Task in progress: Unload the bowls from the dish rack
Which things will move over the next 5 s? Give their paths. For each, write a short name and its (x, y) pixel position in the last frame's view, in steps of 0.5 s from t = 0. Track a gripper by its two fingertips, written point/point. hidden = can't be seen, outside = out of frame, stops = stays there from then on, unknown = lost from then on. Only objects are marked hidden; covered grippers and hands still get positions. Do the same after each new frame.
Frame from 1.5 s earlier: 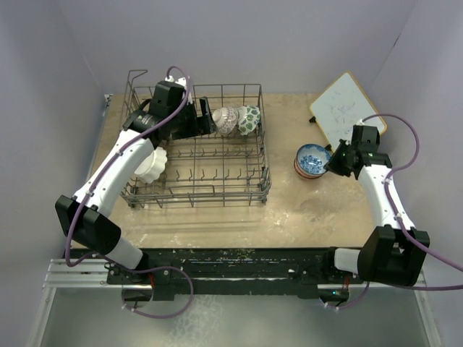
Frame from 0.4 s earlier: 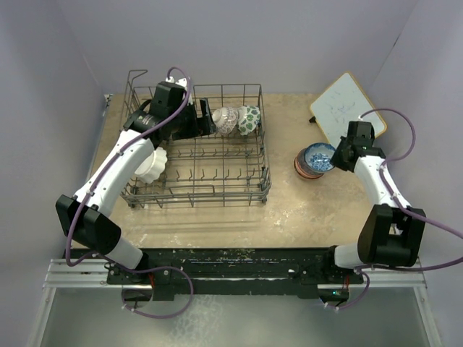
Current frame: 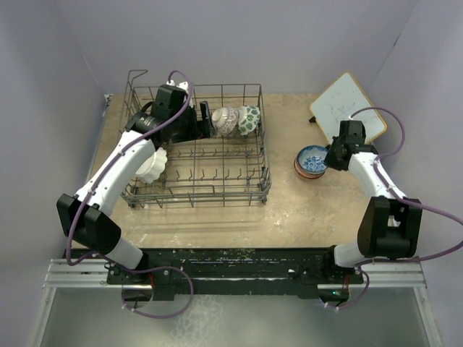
robot's left gripper: (194, 137)/(216, 133) (193, 137)/(215, 134) (200, 134)/(224, 133) (201, 121)/(226, 123) (209, 116)/(230, 129) (214, 116)/(233, 129) (222, 115)/(240, 125) (219, 117)/(239, 127) (216, 112)/(238, 121) (219, 117)/(237, 125) (220, 118)/(237, 125)
robot's right gripper: (327, 164)/(329, 165) (326, 160)/(331, 162) (329, 162)/(330, 163) (329, 146)/(337, 149) (330, 150)/(338, 153) (331, 150)/(339, 154) (331, 152)/(340, 156) (331, 153)/(339, 156) stops

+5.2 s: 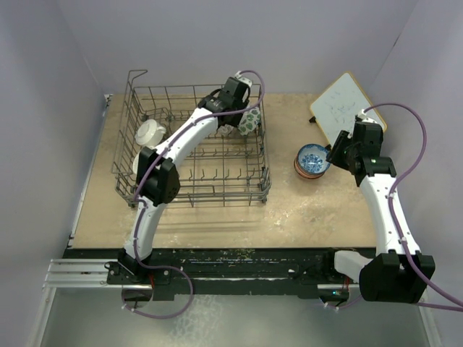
brown lattice-patterned bowl: (226, 121) (226, 121) (226, 121) hidden hidden hidden hidden hidden (229, 112) (230, 116) (243, 119)
robot's left gripper: (221, 115)/(234, 121) (218, 109)/(238, 117) (219, 112)/(238, 120) (220, 118)/(237, 126) (217, 118)/(236, 127) (218, 118)/(234, 126) (218, 118)/(234, 126) (218, 114)/(235, 122) (216, 108)/(234, 114) (218, 110)/(237, 110) (236, 120)/(248, 115)
robot's right gripper: (328, 156)/(336, 159) (328, 156)/(336, 159) (328, 156)/(336, 159) (327, 156)/(335, 159) (327, 157)/(335, 160) (327, 157)/(335, 160) (326, 157)/(333, 160) (326, 157)/(333, 160) (326, 156)/(333, 160) (312, 148)/(322, 151) (274, 123)/(287, 125)

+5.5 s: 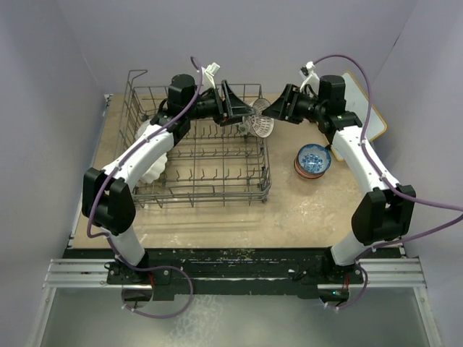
brown lattice-patterned bowl: (260, 118) (263, 113) (293, 117) (310, 143) (314, 156) stops
robot's left gripper: (247, 117)/(254, 110) (246, 112)/(252, 104) (235, 122)/(249, 113) (222, 130)/(240, 123) (217, 136)/(236, 131) (215, 141)/(235, 136) (215, 142)/(234, 137) (217, 142)/(237, 137) (219, 135)/(242, 135) (222, 125)/(244, 132) (235, 116)/(257, 127)
robot's right gripper: (263, 113)/(273, 115) (265, 115)/(265, 115) (288, 123)/(288, 123) (321, 152)/(321, 152) (328, 161)/(328, 161) (326, 166)/(326, 166) (322, 158)/(333, 163) (329, 157)/(332, 159) (325, 157)/(328, 159) (320, 132)/(331, 139) (318, 134)/(330, 141)

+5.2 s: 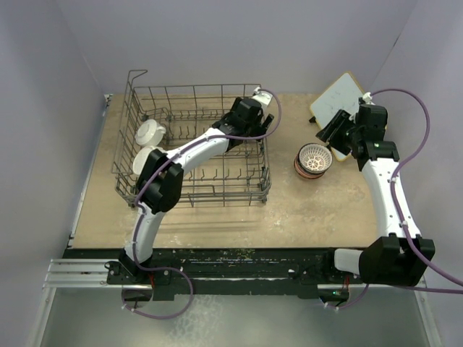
green leaf-patterned bowl: hidden hidden hidden hidden hidden hidden (253, 107) (268, 104) (286, 111) (318, 138) (317, 153)
robot's left gripper: (239, 118)/(259, 129) (236, 118)/(254, 128) (238, 117)/(252, 125) (237, 106)/(252, 116) (230, 87)/(248, 95) (216, 90)/(234, 92) (241, 108)/(251, 107) (246, 104)/(251, 103) (224, 109)/(242, 106) (205, 124)/(228, 125) (203, 128)/(226, 129)
robot's right gripper: (318, 134)/(330, 141) (318, 136)/(330, 143) (317, 141)/(328, 147) (317, 141)/(328, 147) (310, 134)/(324, 139) (281, 108)/(293, 110) (262, 99)/(277, 101) (266, 104)/(266, 104) (300, 116)/(300, 116) (329, 151)/(329, 151) (329, 160)/(329, 160)

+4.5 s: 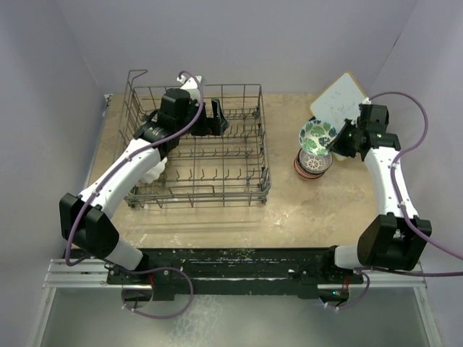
green leaf-patterned bowl: (318, 137) (317, 152) (315, 155) stops
white scalloped bowl: (150, 164) (150, 164) (150, 164) (150, 164) (150, 164) (150, 164) (150, 164) (149, 163) (147, 157) (151, 138) (182, 126)
robot's left gripper: (205, 123)/(228, 124) (203, 127)/(227, 128) (200, 130)/(224, 131) (199, 132)/(223, 133) (190, 133)/(215, 135) (151, 143)/(177, 150) (155, 153)/(177, 162) (147, 161)/(166, 166) (147, 151)/(160, 154) (149, 124)/(164, 127) (189, 115)/(203, 116)
robot's right gripper: (329, 147)/(329, 147) (330, 160)/(330, 160) (325, 159)/(329, 161) (326, 157)/(333, 160) (330, 156)/(332, 157) (284, 143)/(293, 146) (275, 138)/(286, 140) (275, 138)/(286, 140) (275, 139)/(286, 141) (275, 139)/(286, 142) (270, 133)/(281, 135)

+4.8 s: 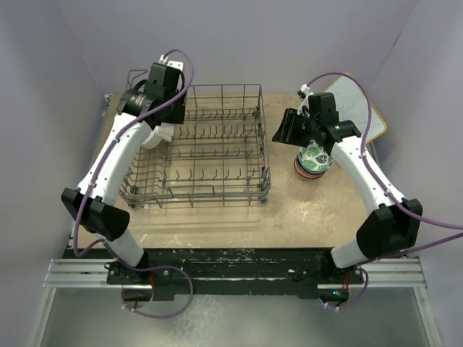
white scalloped bowl: (157, 126) (221, 126) (243, 122) (250, 118) (300, 118) (305, 160) (299, 198) (300, 201) stops
robot's left gripper: (164, 114)/(179, 117) (221, 120)/(231, 117) (237, 115)/(241, 110) (237, 117)/(242, 112) (218, 114)/(231, 105) (215, 119)/(230, 113) (216, 132)/(230, 126) (215, 131)/(229, 126) (214, 131)/(228, 126) (205, 130)/(219, 124) (175, 124)/(198, 123)
robot's right gripper: (274, 139)/(285, 141) (264, 127)/(274, 128) (261, 125)/(270, 127) (264, 124)/(264, 124) (306, 129)/(306, 129) (321, 169)/(321, 169) (313, 209)/(313, 209) (314, 213)/(314, 213) (312, 212)/(313, 213) (310, 205)/(316, 210) (314, 184)/(320, 188)

